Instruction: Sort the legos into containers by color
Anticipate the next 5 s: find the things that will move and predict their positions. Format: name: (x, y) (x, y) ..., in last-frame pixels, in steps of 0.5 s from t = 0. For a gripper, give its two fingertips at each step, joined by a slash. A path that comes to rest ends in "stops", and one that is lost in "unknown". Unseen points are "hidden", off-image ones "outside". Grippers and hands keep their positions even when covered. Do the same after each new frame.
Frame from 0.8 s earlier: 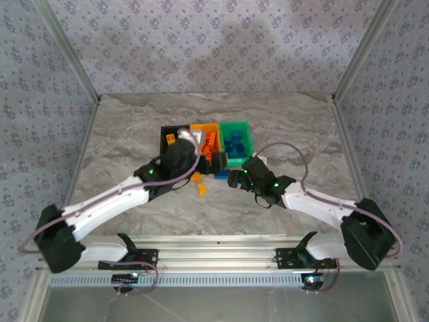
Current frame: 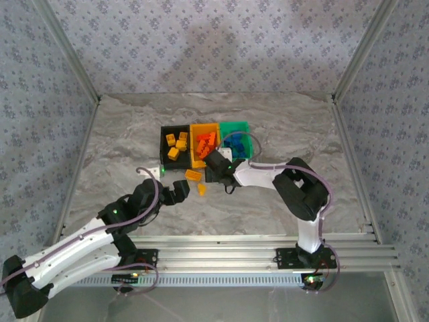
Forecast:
small yellow lego piece: (202, 189) (202, 189) (202, 189) (202, 189) (202, 189) hidden hidden hidden hidden hidden (178, 153)
robot's left gripper: (163, 185)/(185, 182) (160, 188)/(182, 184) (158, 191)/(180, 187) (156, 193)/(178, 188) (151, 193)/(173, 188) (147, 194)/(169, 188) (147, 194)/(169, 188) (146, 194)/(168, 187) (148, 197)/(169, 190) (153, 194)/(175, 188) (178, 180)/(200, 182)
robot's right gripper: (212, 173)/(232, 172) (217, 178)/(231, 177) (225, 147)/(239, 149) (223, 131)/(242, 136) (207, 164)/(228, 164) (194, 189)/(212, 183) (196, 188)/(204, 186) (184, 166)/(192, 164) (169, 137)/(178, 136) (172, 133)/(190, 131) (205, 151)/(225, 149)

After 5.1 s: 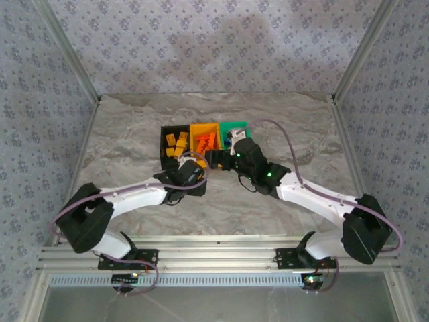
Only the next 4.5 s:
rectangular yellow lego brick: (193, 175) hidden hidden hidden (178, 148) stops
robot's left gripper: (179, 180)/(200, 183) (184, 175)/(202, 179) (184, 177)/(197, 179) (164, 152)/(178, 150) (164, 141)/(186, 136) (137, 149)/(161, 143) (108, 158)/(132, 149) (116, 158)/(139, 154) stops
robot's right gripper: (208, 152)/(228, 150) (220, 148)/(240, 146) (226, 150)/(247, 149) (233, 154)/(253, 156) (236, 157)/(257, 160) (245, 157)/(267, 162) (258, 156)/(280, 165) (267, 156)/(288, 166) (280, 153)/(302, 163) (292, 152)/(317, 156)

